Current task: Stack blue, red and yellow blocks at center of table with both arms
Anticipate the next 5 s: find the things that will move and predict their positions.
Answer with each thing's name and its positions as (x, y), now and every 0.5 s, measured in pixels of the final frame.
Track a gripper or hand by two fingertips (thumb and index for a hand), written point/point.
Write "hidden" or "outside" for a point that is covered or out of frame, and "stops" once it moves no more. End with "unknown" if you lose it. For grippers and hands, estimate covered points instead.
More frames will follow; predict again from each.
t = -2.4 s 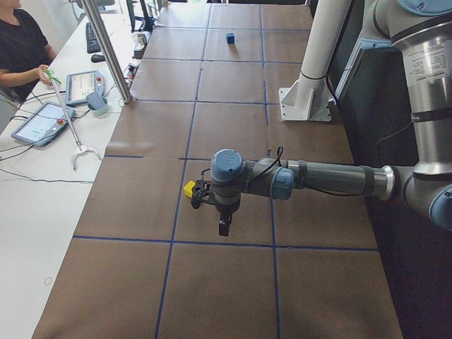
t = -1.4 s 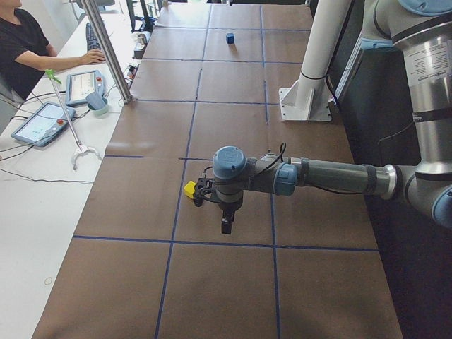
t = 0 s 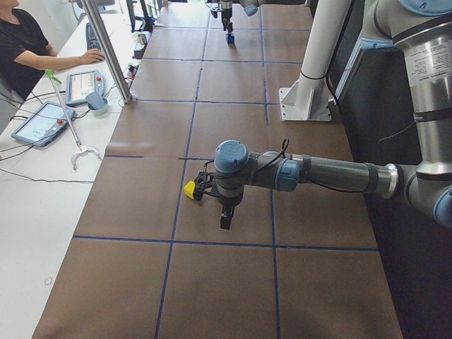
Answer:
blue block: (230, 38) (228, 38) (226, 39) (224, 45) (222, 66) (221, 83) (223, 90) (225, 96) stops
human hand on the right: outside outside outside outside outside (90, 33)/(95, 30) (89, 34)/(95, 31) (89, 34)/(95, 31) (89, 36)/(95, 33) (88, 40)/(96, 36) (87, 44)/(97, 39)
robot's left gripper: (227, 226)/(232, 202) (226, 223)/(232, 200) (226, 222)/(231, 199) (226, 220)/(231, 197) (226, 220)/(231, 196) (226, 217)/(232, 193) (226, 215)/(232, 192) (226, 215)/(232, 192) (226, 214)/(232, 191) (227, 214)/(232, 191) (228, 195)/(233, 174)
robot's right gripper: (230, 38)/(226, 32) (231, 40)/(228, 35) (232, 40)/(230, 37) (223, 45)/(222, 42) (221, 70)/(221, 66) (221, 89)/(222, 84) (224, 98)/(224, 93) (225, 101)/(226, 96) (226, 102)/(226, 96) (225, 100)/(225, 91) (222, 79)/(222, 71)

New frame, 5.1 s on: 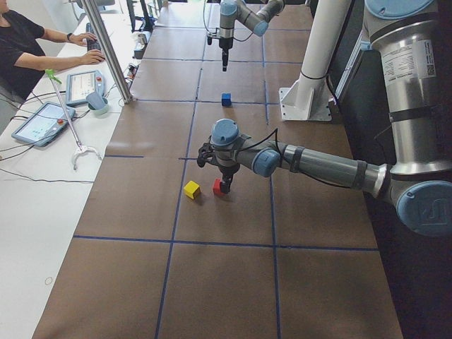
red block: (220, 187) (220, 187) (220, 187) (220, 187) (219, 170) (217, 151) (216, 133) (223, 111) (229, 92) stops
human hand on the left: (100, 51)/(105, 56) (100, 51)/(105, 55) (100, 50)/(105, 55) (100, 50)/(105, 55) (100, 50)/(105, 55) (100, 50)/(105, 55) (100, 50)/(105, 55) (100, 50)/(105, 55) (99, 50)/(105, 55) (96, 51)/(101, 51) (87, 48)/(92, 44)
human hand on the right: (87, 45)/(97, 40) (74, 46)/(81, 42) (61, 48)/(66, 45) outside outside outside outside outside outside outside outside
robot's left gripper: (227, 191)/(234, 172) (220, 195)/(228, 178) (219, 190)/(224, 173) (218, 194)/(223, 177) (220, 195)/(224, 181) (217, 180)/(220, 170) (216, 141)/(217, 132) (229, 105)/(230, 97) (230, 95)/(230, 88) stops
robot's right gripper: (224, 73)/(224, 66) (229, 63)/(229, 56) (230, 61)/(229, 54) (230, 61)/(229, 54) (230, 61)/(229, 54) (230, 60)/(229, 53) (226, 48)/(226, 42) (225, 33)/(223, 27) stops

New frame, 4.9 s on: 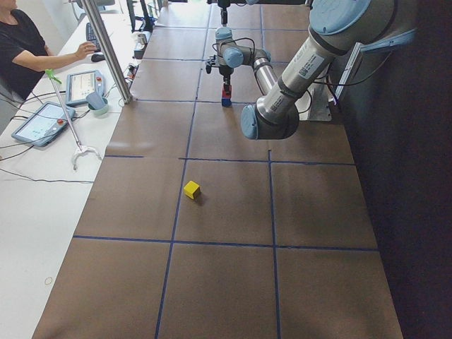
human hand on the left: (93, 51)/(97, 47) (43, 23)/(48, 19) outside outside outside outside outside outside outside outside outside
robot's left gripper: (228, 96)/(228, 89) (228, 96)/(229, 89) (228, 96)/(229, 90) (228, 96)/(228, 90) (228, 97)/(228, 89) (227, 94)/(228, 84) (217, 92)/(219, 80) (200, 122)/(208, 109) (183, 160)/(197, 147) (180, 191)/(193, 177) (182, 196)/(193, 181)

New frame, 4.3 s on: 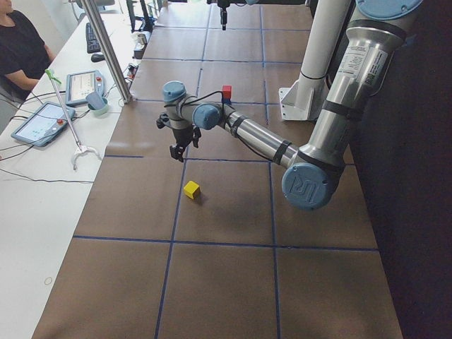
yellow block: (191, 189) (191, 189) (191, 189) (191, 189) (192, 171) (193, 151) (211, 107) (217, 93) (222, 84) (224, 80) (225, 82)
robot's left gripper: (181, 179)/(195, 165) (181, 196)/(192, 181) (183, 195)/(195, 180) (188, 196)/(199, 181) (192, 195)/(202, 183) (191, 163)/(197, 155) (211, 113)/(213, 105) (227, 88)/(227, 81) (227, 84)/(227, 78) (225, 86)/(225, 81) (226, 88)/(226, 83)

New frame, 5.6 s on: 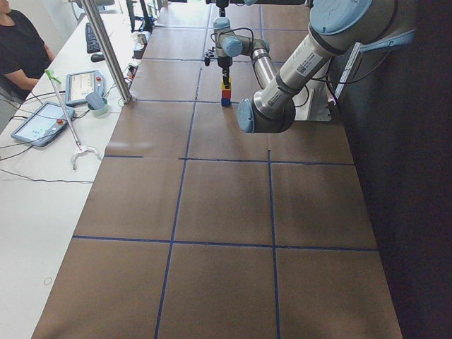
robot's left gripper: (228, 89)/(228, 83) (228, 89)/(228, 83) (227, 89)/(228, 79) (226, 86)/(227, 74) (223, 116)/(227, 102) (216, 161)/(225, 144) (217, 208)/(226, 186) (232, 225)/(237, 201) (231, 228)/(234, 203) (225, 241)/(227, 215) (219, 249)/(221, 223)
robot's right gripper: (223, 31)/(222, 25) (223, 31)/(222, 25) (223, 31)/(222, 25) (222, 28)/(221, 22) (220, 15)/(218, 9) (224, 3)/outside outside outside (236, 2)/outside stops

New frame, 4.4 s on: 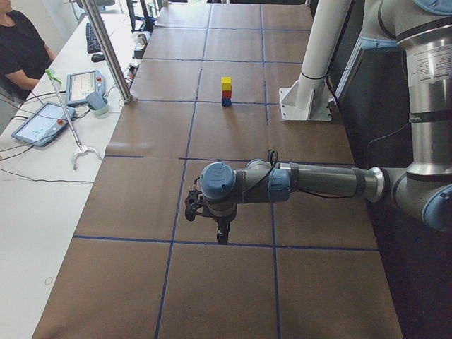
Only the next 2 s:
robot's left gripper: (226, 239)/(228, 213) (219, 250)/(222, 224) stops

